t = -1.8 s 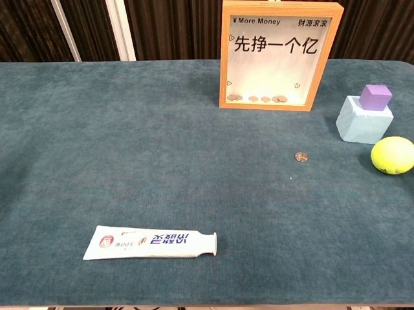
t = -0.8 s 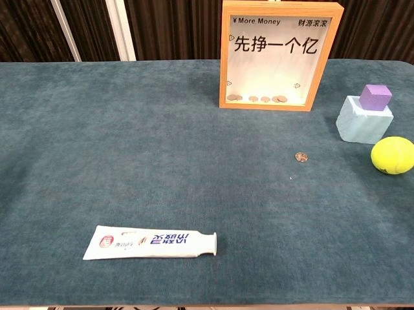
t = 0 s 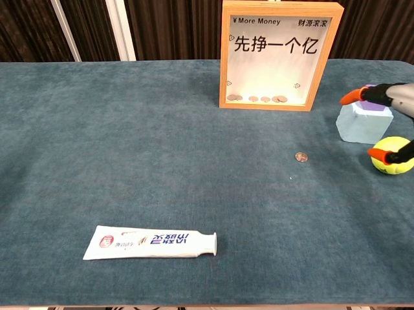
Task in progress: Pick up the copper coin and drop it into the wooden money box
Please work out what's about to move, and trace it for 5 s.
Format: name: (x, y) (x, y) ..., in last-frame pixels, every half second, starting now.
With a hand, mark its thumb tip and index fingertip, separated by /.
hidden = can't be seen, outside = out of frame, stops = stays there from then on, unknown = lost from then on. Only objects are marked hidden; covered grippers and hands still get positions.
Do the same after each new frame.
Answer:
copper coin: (301, 157) (301, 157) (301, 157) (301, 157) (301, 157) (301, 157) (304, 159) (308, 161) (309, 151) (329, 112) hidden
robot hand with orange fingertips: (369, 152)/(341, 102) (339, 162)/(315, 121) (326, 164)/(306, 135) (319, 166)/(304, 145) (313, 167)/(302, 152) (310, 167)/(300, 153) (308, 167)/(301, 156) (306, 164)/(306, 158) (306, 154)/(310, 149) (326, 116)/(330, 110) outside

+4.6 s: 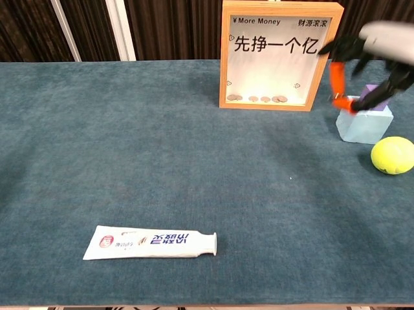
copper coin: (337, 98) hidden hidden hidden hidden hidden hidden hidden hidden hidden (293, 1)
robot hand with orange fingertips: (334, 102)/(338, 95) outside outside outside outside outside outside outside (290, 1)/(293, 0) stops

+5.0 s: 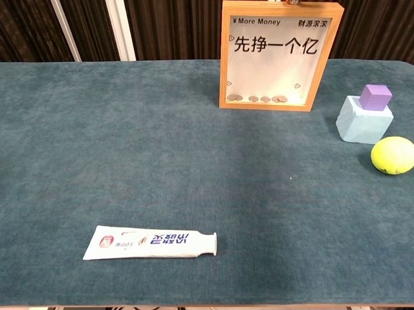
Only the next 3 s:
copper coin: (293, 1) (293, 1) (293, 1) (285, 83) (279, 98) stops

